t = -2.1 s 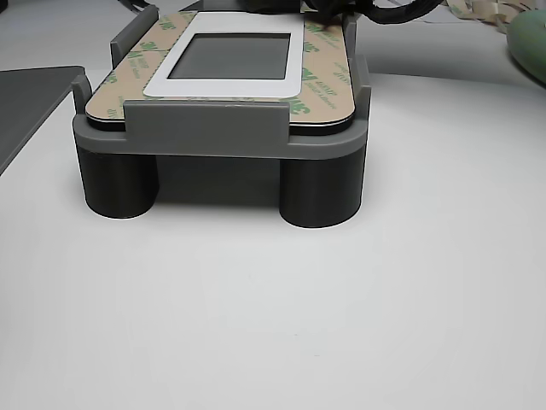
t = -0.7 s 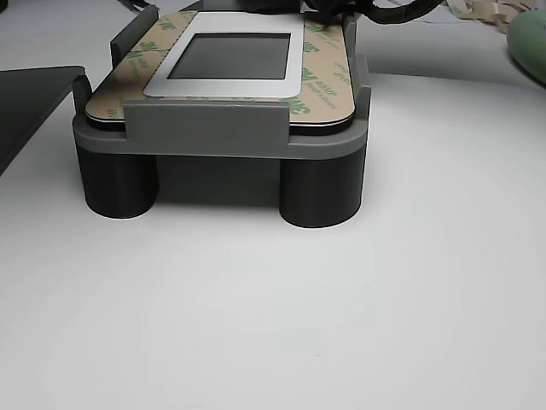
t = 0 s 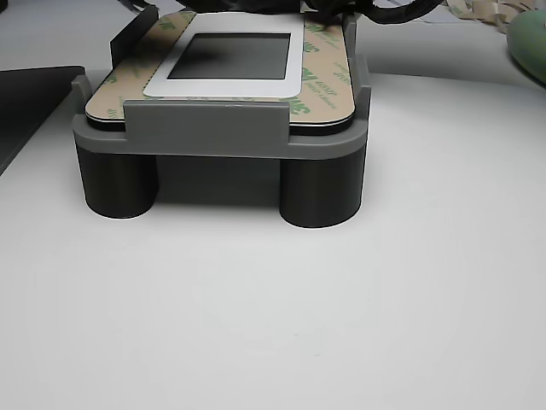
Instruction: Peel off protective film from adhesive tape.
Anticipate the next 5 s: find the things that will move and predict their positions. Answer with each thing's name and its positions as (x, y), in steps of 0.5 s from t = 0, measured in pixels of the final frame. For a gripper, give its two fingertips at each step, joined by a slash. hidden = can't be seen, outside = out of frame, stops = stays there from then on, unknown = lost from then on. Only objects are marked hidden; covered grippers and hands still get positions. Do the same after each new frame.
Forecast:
left gripper: (198, 11)/(211, 9) (198, 14)/(212, 13) (198, 17)/(213, 17) (197, 20)/(212, 20) (194, 22)/(208, 22) (192, 24)/(206, 24) (198, 22)/(212, 22) (203, 20)/(218, 20) (198, 20)/(212, 20) stops

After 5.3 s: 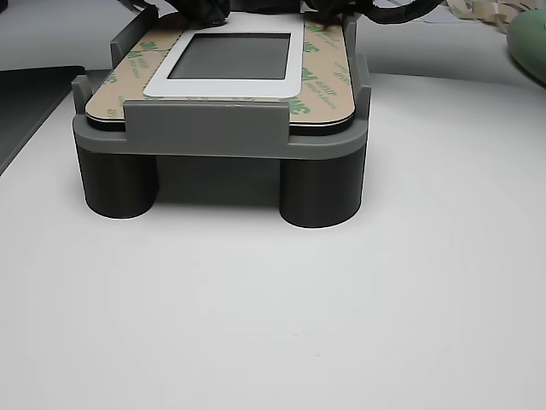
left gripper: (199, 22)/(213, 22) (196, 23)/(210, 23) (193, 23)/(207, 23) (191, 22)/(204, 22) (189, 20)/(203, 20) (191, 11)/(205, 11) (194, 15)/(209, 15) (198, 21)/(212, 21) (195, 19)/(209, 19) (191, 18)/(206, 18) (189, 17)/(203, 17)

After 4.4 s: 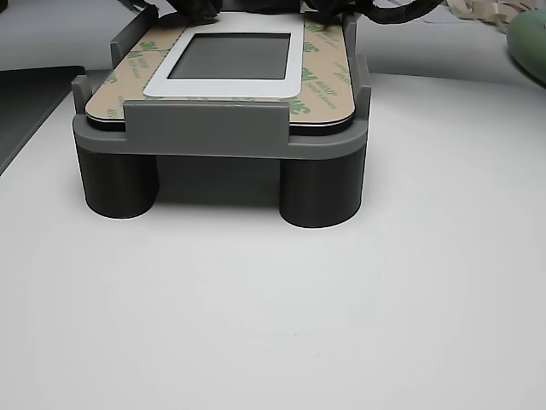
left gripper: (192, 18)/(206, 18) (189, 18)/(204, 18) (187, 17)/(201, 17) (183, 18)/(197, 18) (179, 19)/(193, 19) (181, 21)/(194, 21) (184, 24)/(197, 24) (187, 27)/(200, 27) (189, 29)/(203, 28) outside outside

